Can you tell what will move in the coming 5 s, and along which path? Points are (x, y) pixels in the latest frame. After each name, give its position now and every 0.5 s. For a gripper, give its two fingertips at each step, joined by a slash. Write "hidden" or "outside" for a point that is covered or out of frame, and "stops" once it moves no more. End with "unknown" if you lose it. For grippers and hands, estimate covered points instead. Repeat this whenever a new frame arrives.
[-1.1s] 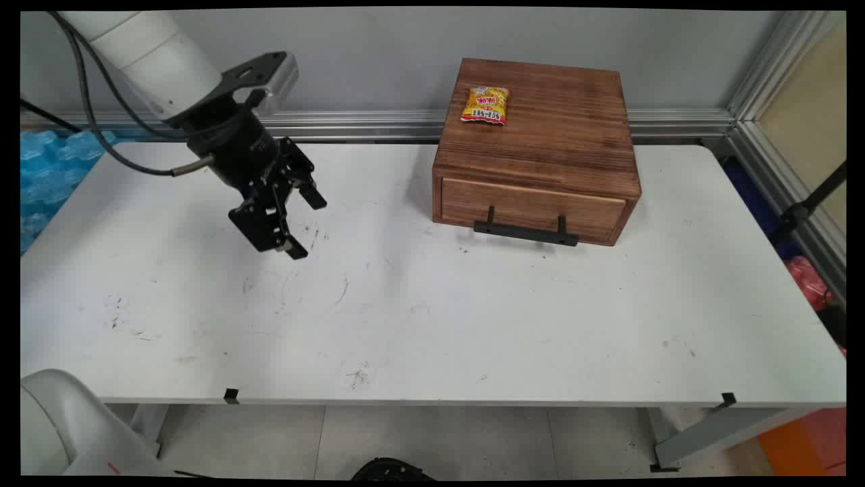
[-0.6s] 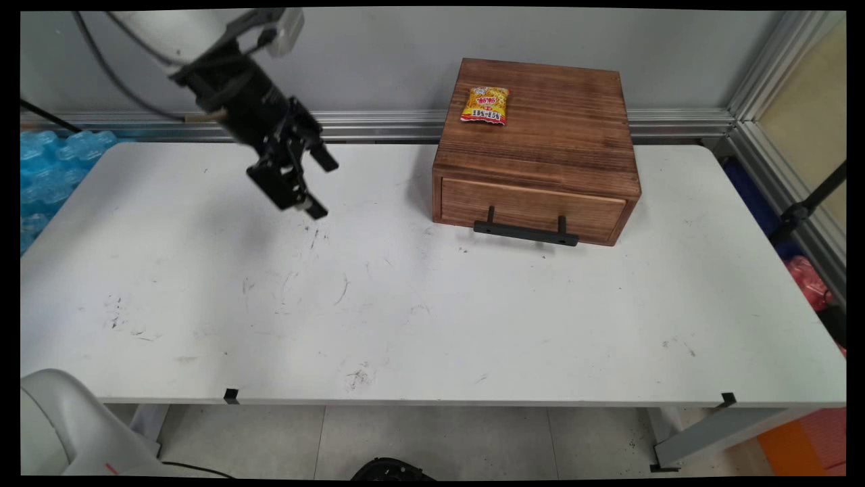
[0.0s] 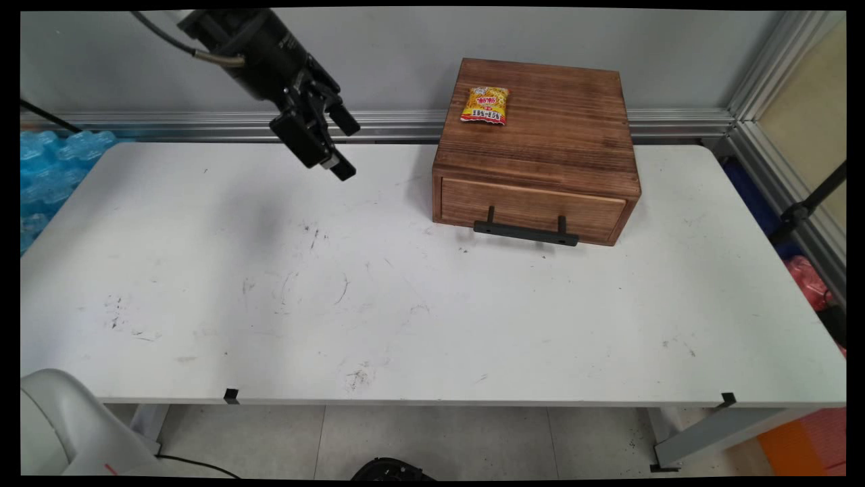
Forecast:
wooden drawer with black handle: (537, 165) (537, 165) (537, 165) (537, 165) (537, 165) (537, 165) (537, 165) (537, 166) (536, 173) (535, 180) (535, 192)
black robot gripper: (347, 174)/(353, 130) (388, 167)/(386, 122) (443, 170)/(433, 122) (492, 187)/(480, 139) (507, 218)/(499, 172) (509, 238)/(505, 193) (510, 257)/(509, 213) (511, 276)/(512, 232) (506, 288)/(509, 242) (502, 301)/(505, 251) (497, 320)/(501, 266)

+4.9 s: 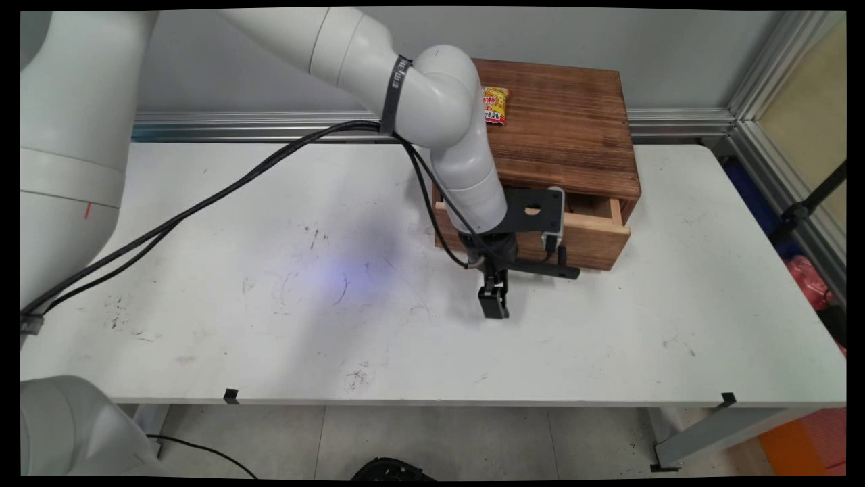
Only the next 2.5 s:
wooden drawer with black handle: (535, 188) (534, 203) (533, 220) (531, 236) (531, 248) (530, 257)
blue rectangular packet: hidden (516, 188) (516, 200) (515, 211) (515, 221) (514, 227)
orange and black snack packet: hidden (545, 219) (544, 233) (543, 249) (543, 260) (543, 268)
black robot gripper: (499, 314)/(503, 261) (491, 335)/(497, 280) (483, 359)/(491, 303) (481, 383)/(490, 324) (482, 401)/(490, 339) (482, 415)/(491, 351)

